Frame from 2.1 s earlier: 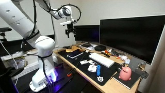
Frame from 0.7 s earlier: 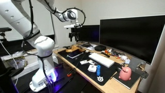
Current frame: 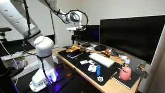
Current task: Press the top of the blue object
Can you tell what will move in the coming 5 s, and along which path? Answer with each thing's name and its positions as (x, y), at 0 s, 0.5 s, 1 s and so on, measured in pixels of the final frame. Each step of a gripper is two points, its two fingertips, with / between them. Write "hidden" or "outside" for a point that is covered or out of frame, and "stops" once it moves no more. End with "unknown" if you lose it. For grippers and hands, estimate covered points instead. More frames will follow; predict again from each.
gripper: (79, 45)/(74, 44) (82, 48)/(77, 46) (87, 49)/(82, 48) (88, 50)/(83, 48) (88, 50)/(83, 49) (90, 52)/(85, 50) (90, 55)/(87, 53) (90, 55)/(89, 55) (92, 57)/(92, 57) (94, 60)/(94, 60) (96, 62)/(96, 62)

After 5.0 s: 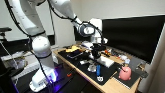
gripper: (96, 62)/(96, 62) (97, 63)/(97, 63) (99, 65)/(99, 65) (99, 65)/(99, 65) (99, 66)/(99, 66) stops

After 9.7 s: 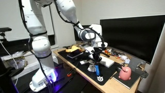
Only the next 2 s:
gripper: (97, 65)/(97, 65) (98, 64)/(98, 64) (99, 64)/(99, 64) (100, 62)/(98, 60) (100, 58)/(94, 54)

